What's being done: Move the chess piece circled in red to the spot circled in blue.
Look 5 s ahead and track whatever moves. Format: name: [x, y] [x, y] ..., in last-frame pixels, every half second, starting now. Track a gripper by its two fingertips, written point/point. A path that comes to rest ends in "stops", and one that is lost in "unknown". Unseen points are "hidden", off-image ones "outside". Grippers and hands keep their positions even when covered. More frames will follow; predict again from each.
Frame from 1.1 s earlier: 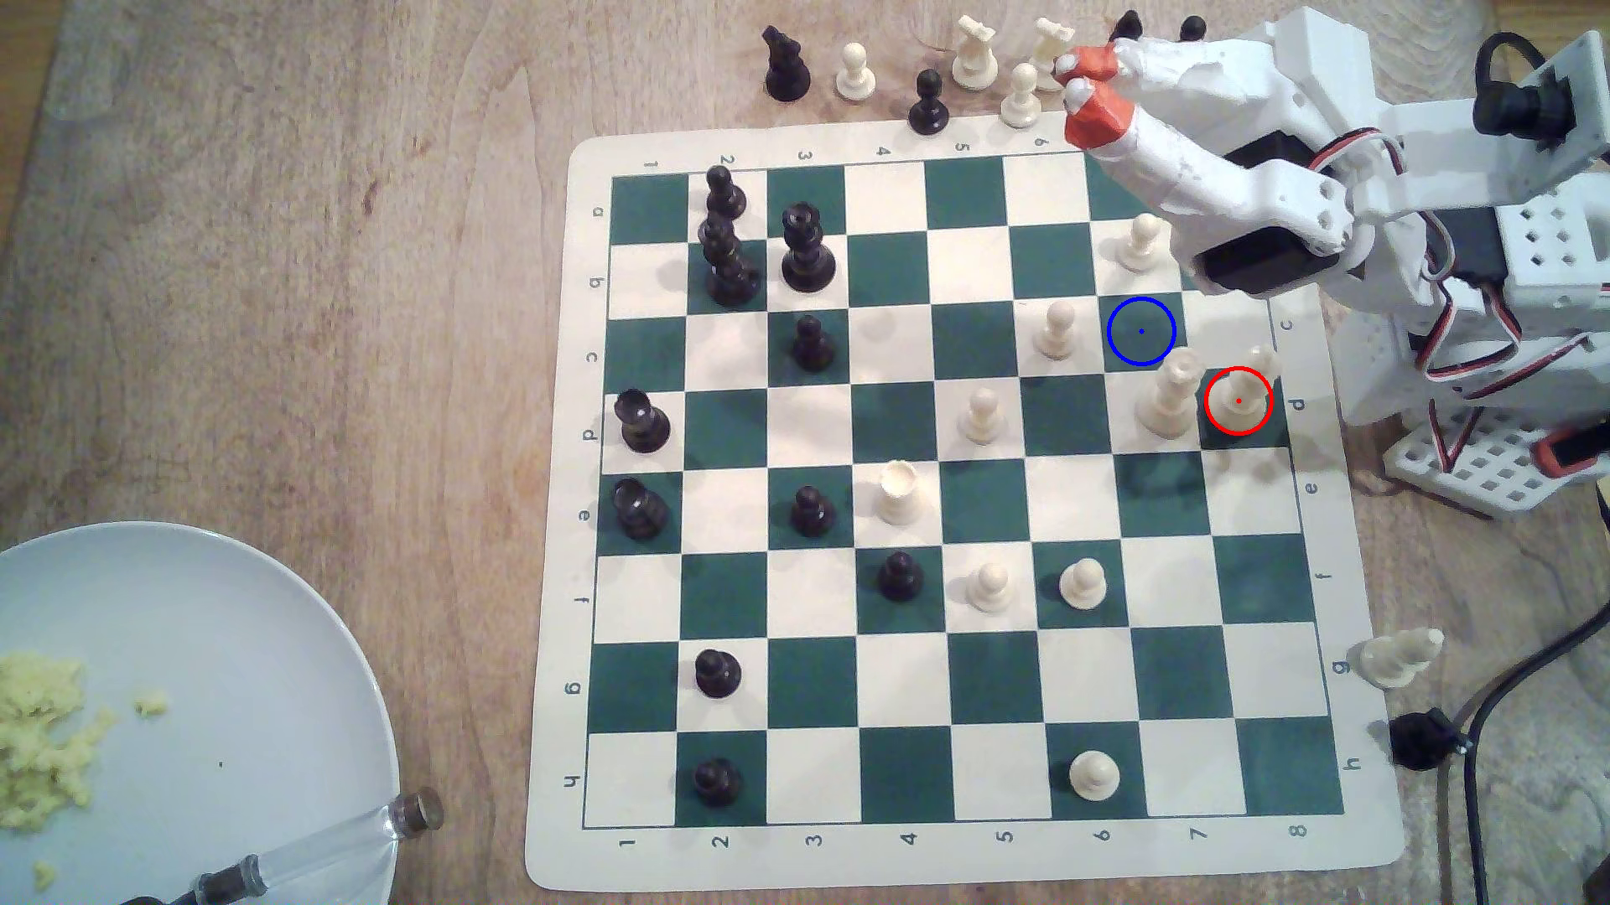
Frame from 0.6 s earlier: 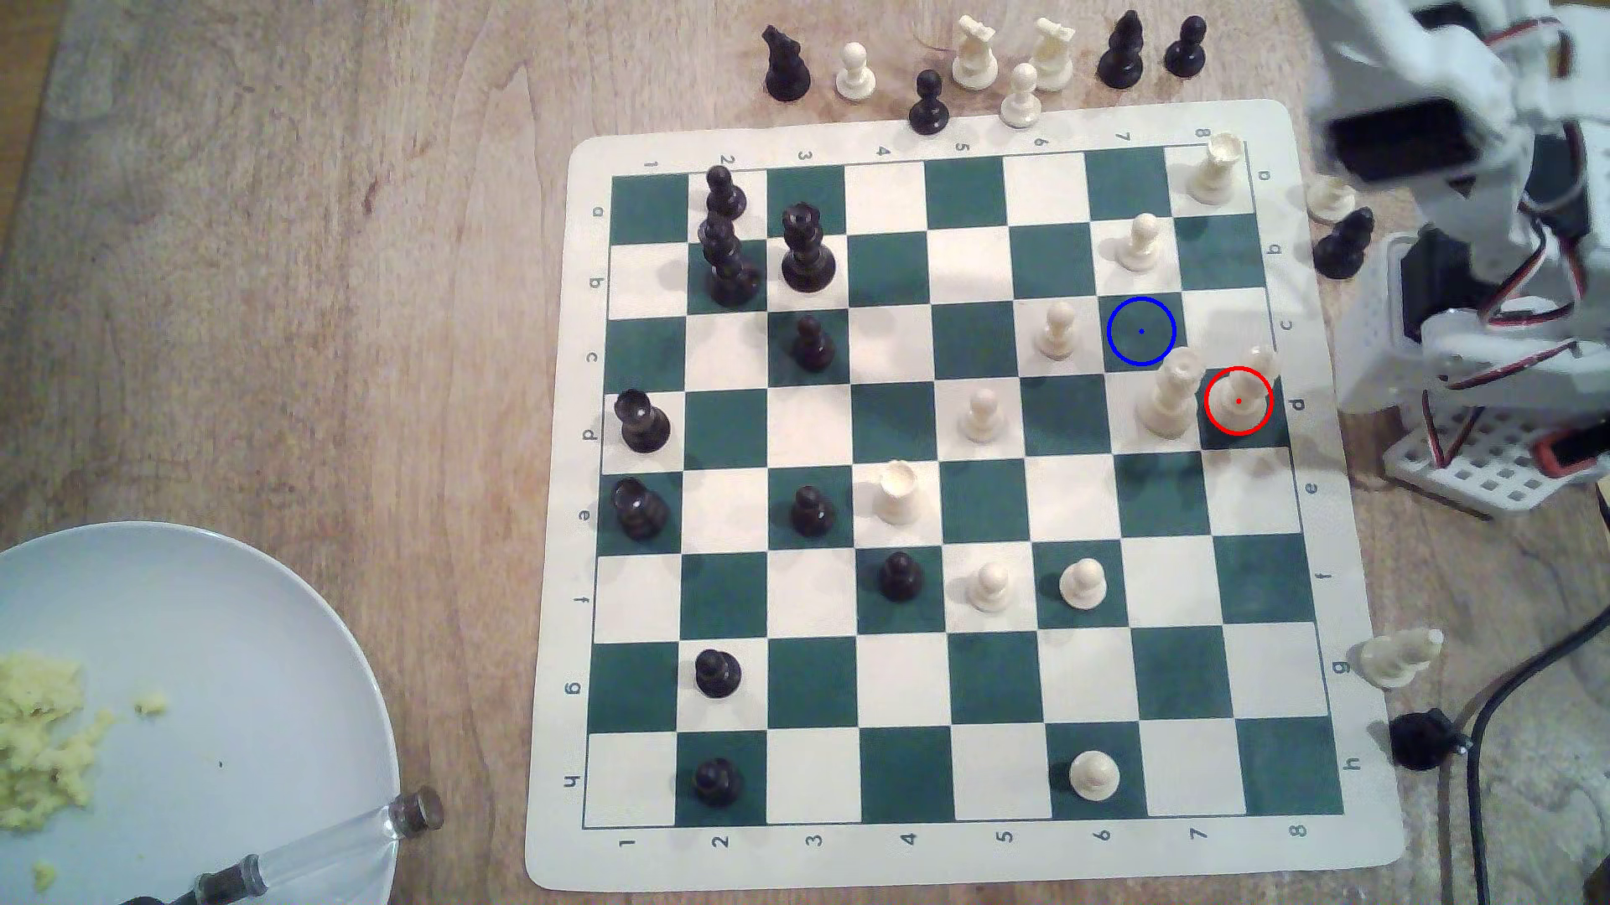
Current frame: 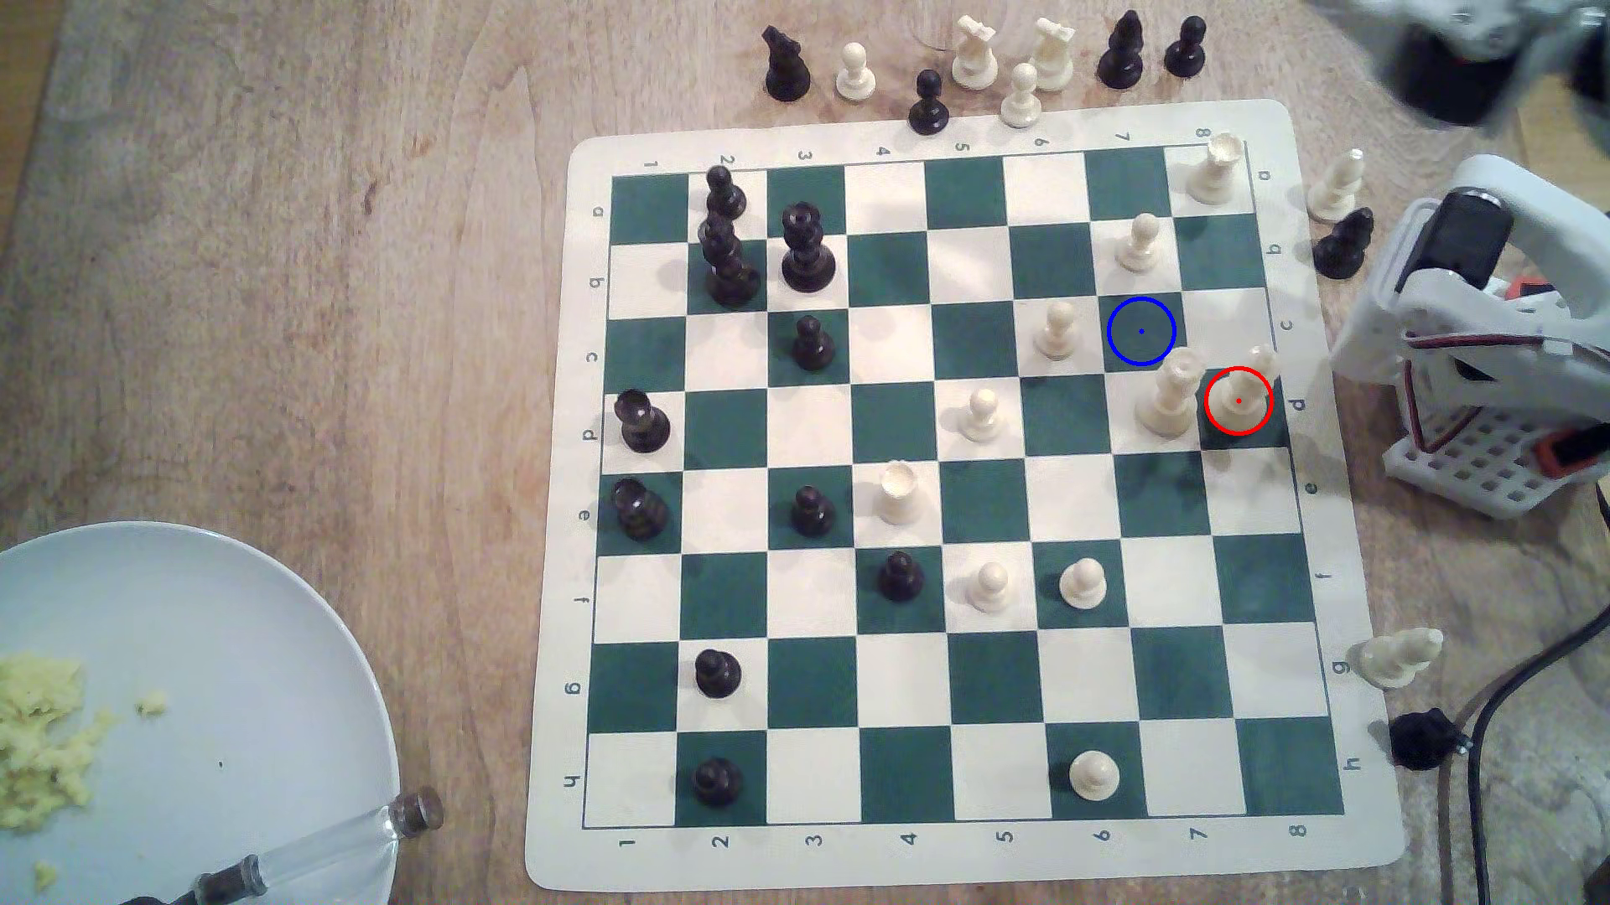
white chess king: [1243, 392] [1243, 392] [1243, 392] [1243, 392] [1243, 392] [1243, 392] [1243, 392] [1243, 392] [1245, 381] [1250, 363] [1254, 345]
gripper: outside [1247, 179]/[1247, 195] [1262, 312]/[1277, 364] [1290, 316]/[1301, 372] [1281, 325]/[1292, 384] [1259, 337]/[1269, 395] [1244, 351]/[1253, 396] [1246, 355]/[1253, 388] [1246, 359]/[1251, 376] [1270, 342]/[1273, 359] [1255, 319]/[1258, 336]

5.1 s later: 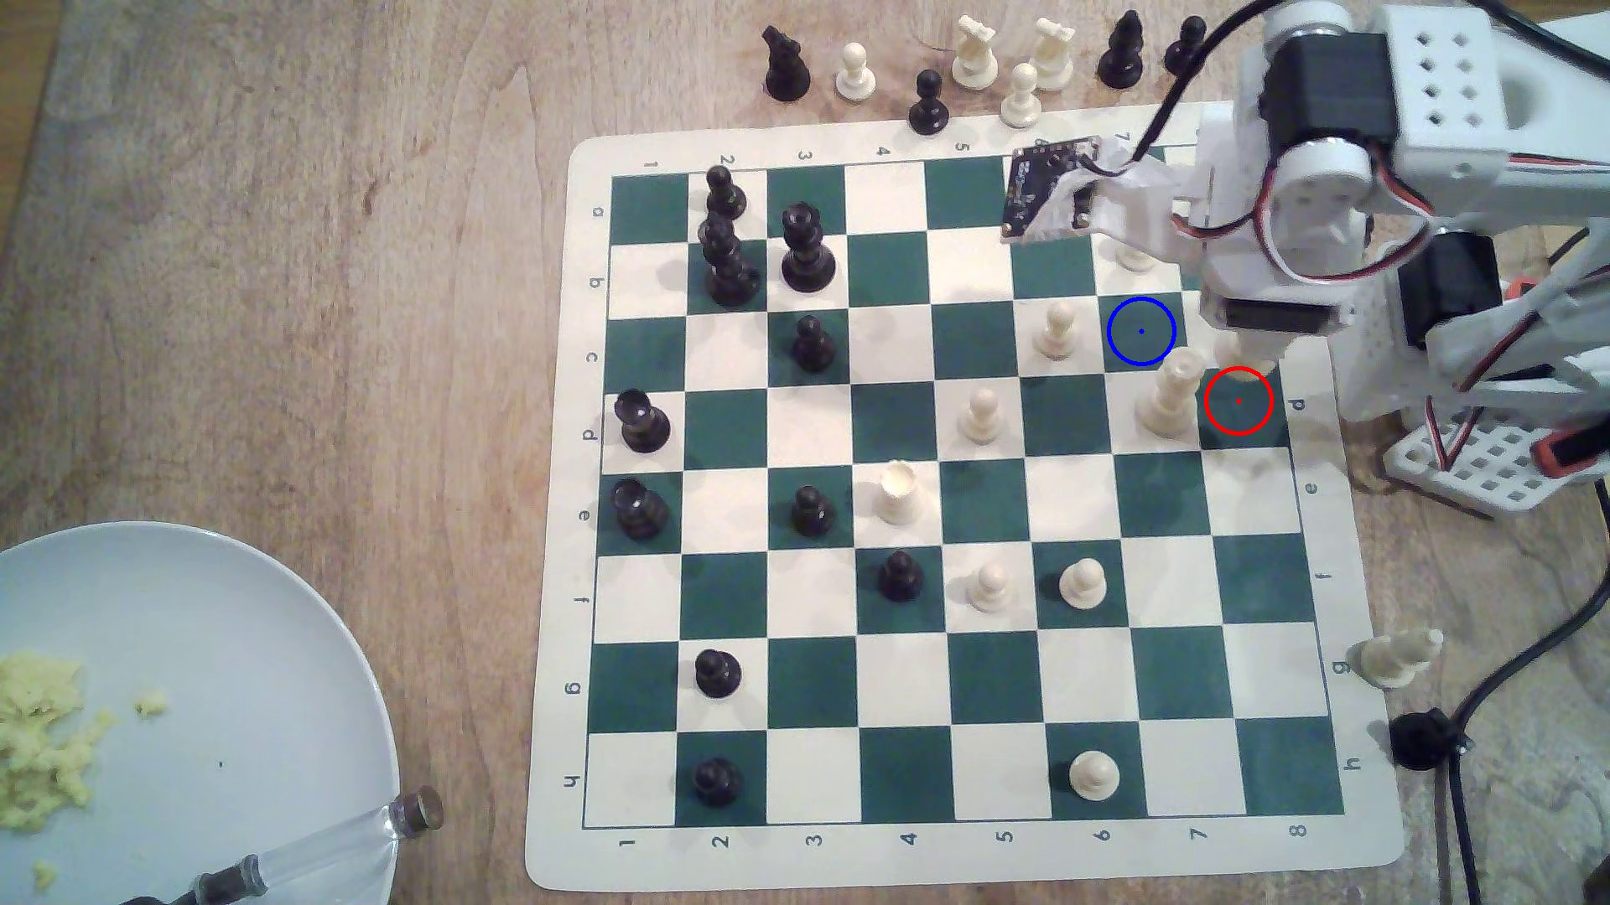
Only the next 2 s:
white chess king: [1255, 342] [1243, 319] [1200, 308] [1160, 309] [1148, 313]
gripper: [1256, 316]/[1259, 333] [1249, 294]/[1250, 310] [1190, 286]/[1191, 302] [1164, 289]/[1163, 304] [1151, 289]/[1150, 305]

